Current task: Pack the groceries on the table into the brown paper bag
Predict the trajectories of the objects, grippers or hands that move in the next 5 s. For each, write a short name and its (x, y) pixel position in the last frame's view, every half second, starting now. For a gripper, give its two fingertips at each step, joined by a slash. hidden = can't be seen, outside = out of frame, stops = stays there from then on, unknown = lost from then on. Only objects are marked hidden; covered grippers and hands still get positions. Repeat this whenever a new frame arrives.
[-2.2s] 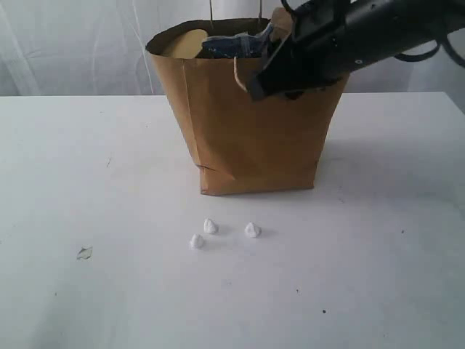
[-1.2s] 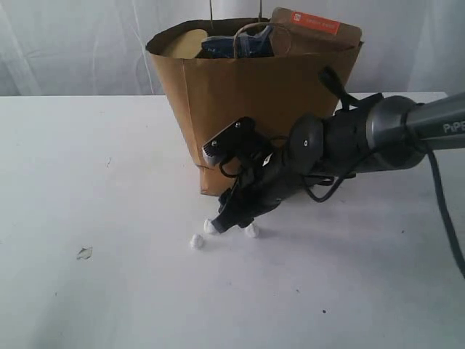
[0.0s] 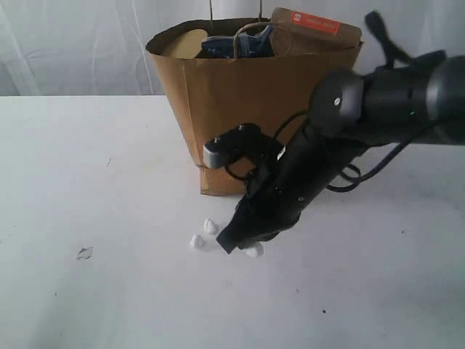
small white garlic-like lump: (254, 249) (208, 9) hidden hidden hidden hidden hidden hidden hidden hidden hidden
robot's right gripper: (237, 242)/(238, 241) outside outside outside (203, 3)/(203, 3) (278, 83)/(278, 83) (270, 184)/(270, 184) (177, 278)/(177, 278) (136, 233)/(140, 229) (185, 223)/(203, 211) (189, 242)/(206, 232)

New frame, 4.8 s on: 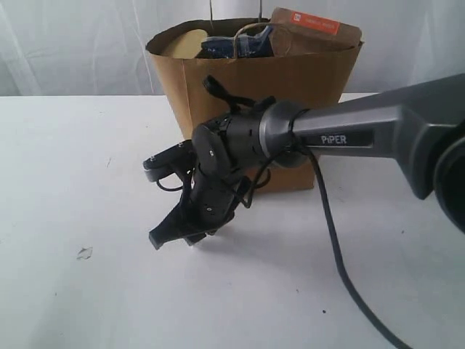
small white garlic-like lump: (197, 241) hidden (178, 251) hidden hidden hidden hidden hidden hidden hidden hidden
robot's right gripper: (188, 240)/(206, 229) (197, 248)/(202, 245) (171, 252)/(176, 250) outside outside outside outside (213, 34)/(227, 34) (328, 41)/(329, 41) (289, 216)/(289, 216) (209, 251)/(209, 251)

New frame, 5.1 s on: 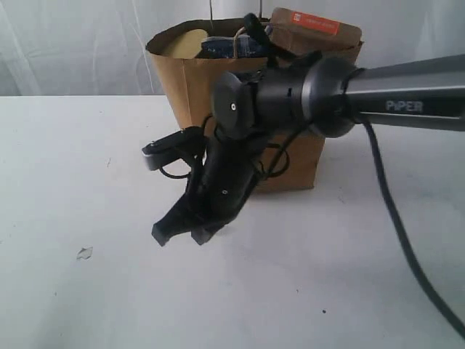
small white garlic-like lump: hidden (211, 226) hidden (224, 238) (207, 202) (214, 129) hidden hidden hidden hidden hidden
robot's right gripper: (198, 237)/(198, 237) (195, 217)/(216, 211) (205, 227)/(215, 224) (221, 238)/(224, 237) (199, 201)/(202, 200) (223, 95)/(226, 94) outside (202, 3)/(205, 2) outside (265, 15)/(277, 13) (434, 36)/(434, 36)

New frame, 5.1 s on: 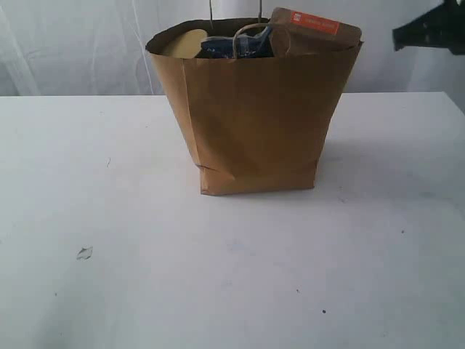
robot's right gripper: (459, 50)/(459, 50) outside outside outside outside outside outside stops

